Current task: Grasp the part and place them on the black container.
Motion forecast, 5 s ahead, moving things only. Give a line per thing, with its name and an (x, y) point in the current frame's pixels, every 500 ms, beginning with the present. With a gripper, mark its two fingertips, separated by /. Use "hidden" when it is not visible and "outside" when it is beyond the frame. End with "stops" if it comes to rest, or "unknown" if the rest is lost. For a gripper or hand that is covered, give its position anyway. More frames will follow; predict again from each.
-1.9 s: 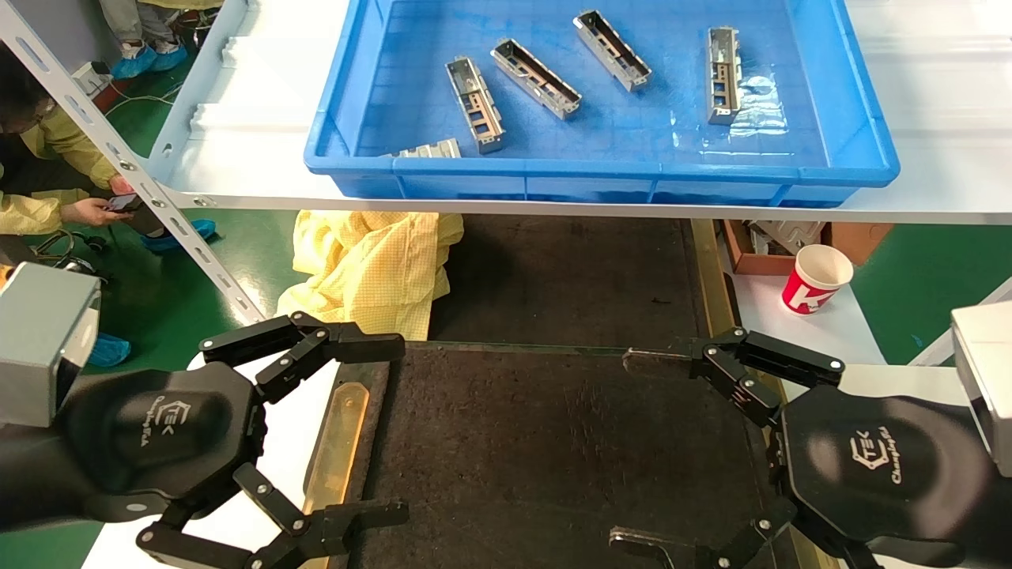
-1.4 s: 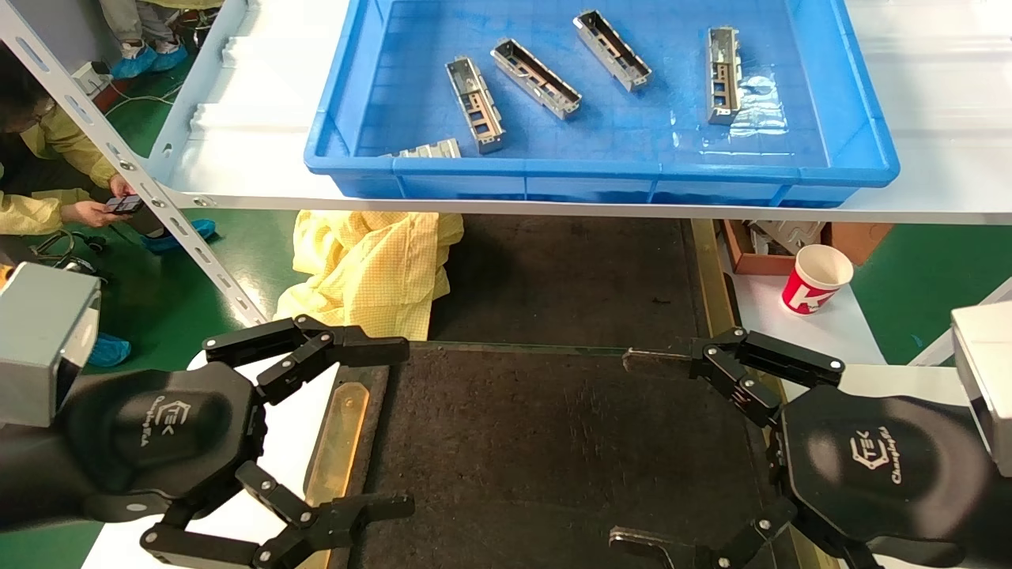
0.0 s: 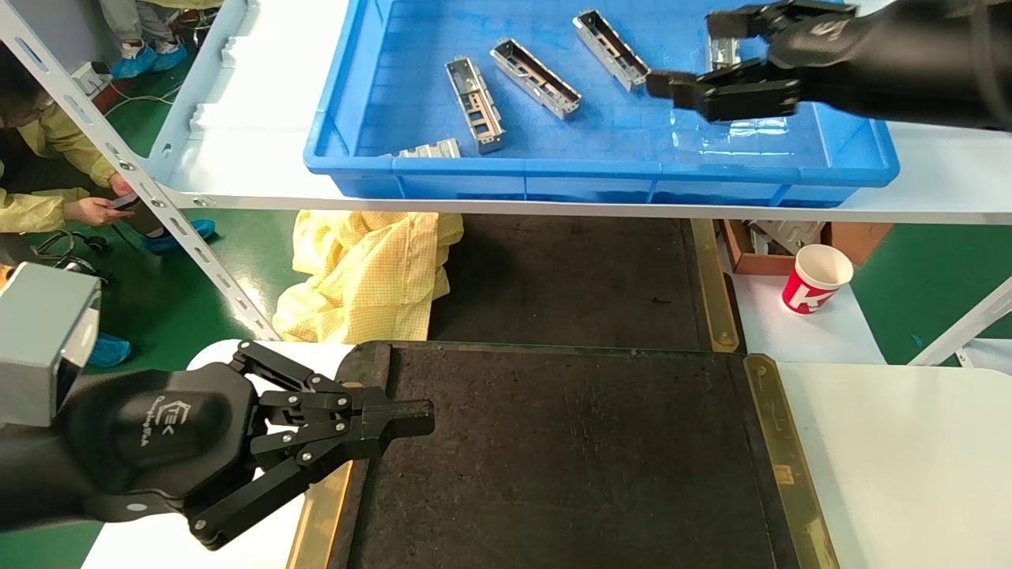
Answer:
slotted silver metal part: (612, 49) (612, 49) (612, 49) (612, 49) (608, 49) (610, 26) (608, 11) (589, 67) (566, 167) (521, 264) (492, 320)
left gripper: (433, 411)/(433, 424) (433, 411)/(433, 424) (433, 411)/(433, 424) (433, 408)/(434, 426) (430, 390)/(435, 447) (420, 364)/(425, 483) (408, 349)/(412, 506) stops
right gripper: (707, 24)/(647, 82) (693, 14)/(621, 63) (675, 28)/(606, 76) (650, 37)/(594, 72) (627, 43)/(595, 63) (621, 23)/(604, 37) (619, 7)/(606, 22) (607, 57)/(596, 80) (587, 153)/(577, 180) (536, 251)/(529, 277) (496, 308)/(491, 331)

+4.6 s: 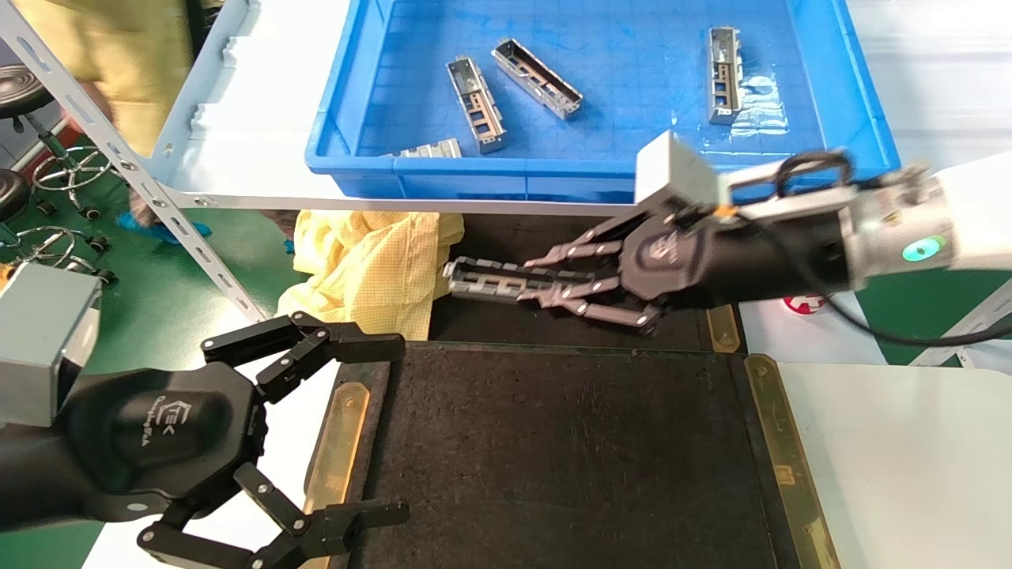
slotted silver metal part: (511, 283) (487, 329) (452, 389) (443, 405) (434, 422) (427, 435) stops
right gripper: (525, 270)/(519, 296) (489, 318)/(484, 340) (455, 378)/(449, 403) (446, 394)/(439, 419) (436, 409)/(429, 435) (429, 418)/(421, 447) (432, 400)/(422, 447) (436, 381)/(424, 447) (445, 368)/(432, 449) (458, 355)/(445, 451) (488, 340)/(477, 457)

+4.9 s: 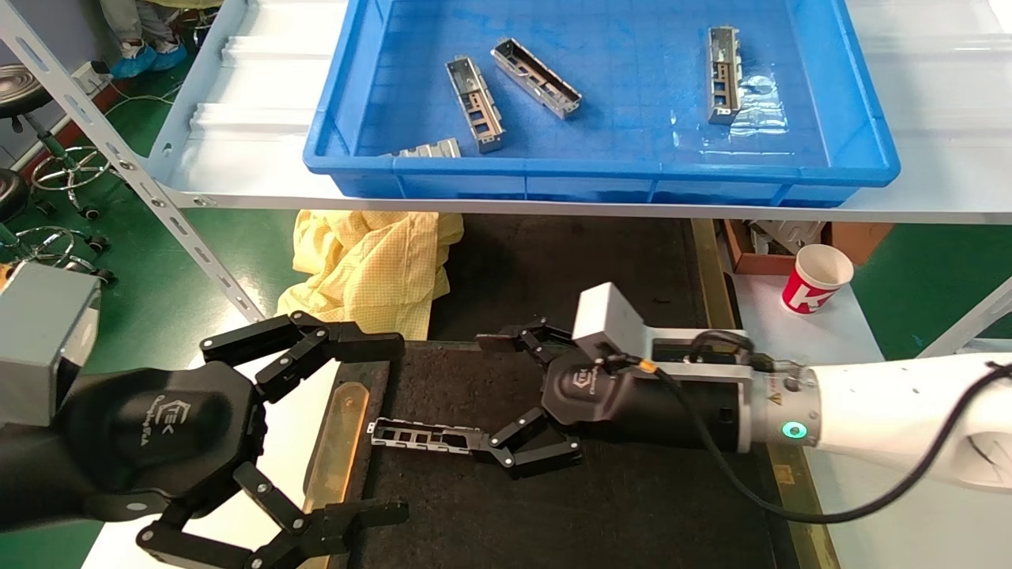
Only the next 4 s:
right gripper: (476, 340)/(466, 452) (535, 341)/(521, 475) (594, 343)/(576, 498) (629, 366)/(617, 554) (627, 363)/(613, 545) stops

